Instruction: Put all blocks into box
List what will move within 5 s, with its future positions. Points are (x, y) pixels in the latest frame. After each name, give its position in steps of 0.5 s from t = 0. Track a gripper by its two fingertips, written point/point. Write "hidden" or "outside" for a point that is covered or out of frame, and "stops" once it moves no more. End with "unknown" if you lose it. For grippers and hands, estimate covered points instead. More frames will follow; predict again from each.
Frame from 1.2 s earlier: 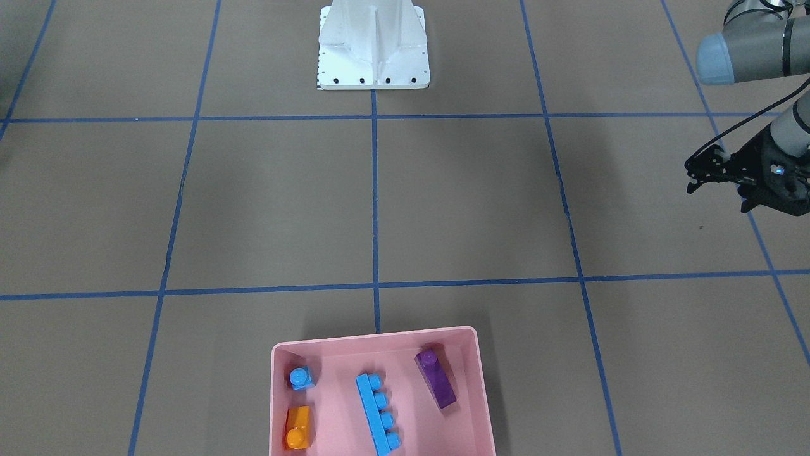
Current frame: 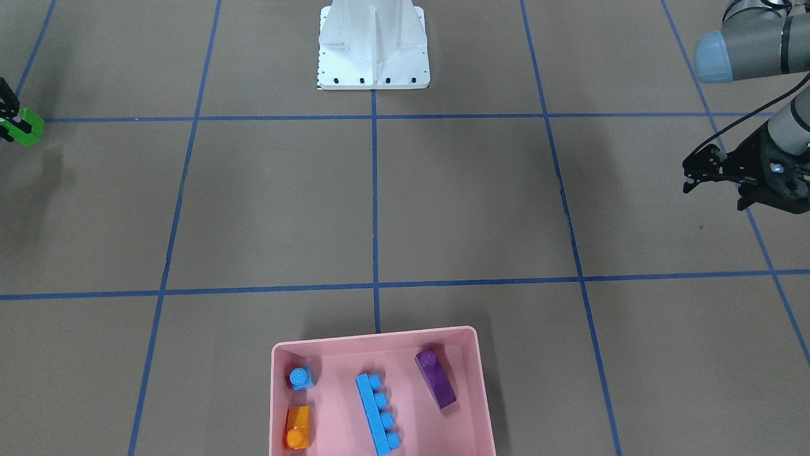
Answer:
green block: (25, 127) (66, 156) (113, 184) (176, 210) (239, 236) (322, 304) (366, 354) (389, 371) (403, 372) (407, 375) (410, 377)
robot's left gripper: (736, 207)/(686, 190) (741, 199)/(691, 184) outside/(761, 176) outside outside outside stops
robot's right gripper: (29, 132)/(15, 139) (71, 167)/(57, 174) (109, 195)/(93, 201) (169, 213)/(150, 217) (252, 245)/(229, 248) (331, 314)/(306, 316) (377, 374)/(353, 376) (407, 385)/(385, 390) (427, 376)/(380, 387) (437, 370)/(380, 383) (430, 350)/(364, 361)

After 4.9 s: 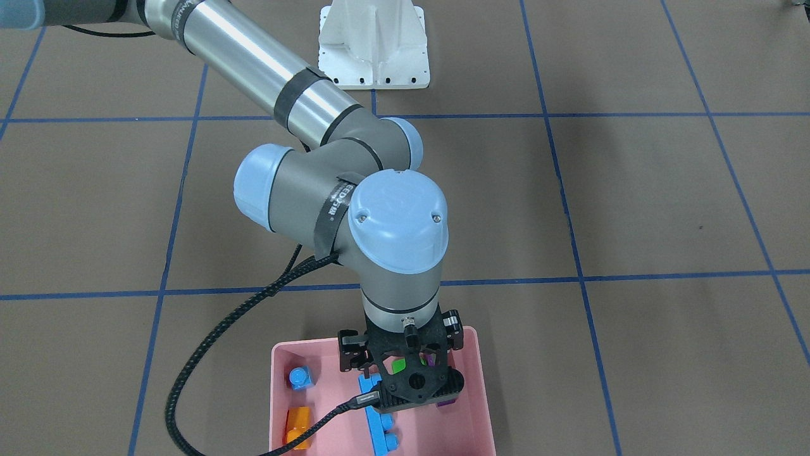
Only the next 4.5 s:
robot's right gripper: (432, 359)/(369, 372) (398, 311)/(322, 315) (357, 303)/(275, 305) (238, 288)/(145, 297) (6, 263)/outside outside outside outside outside outside

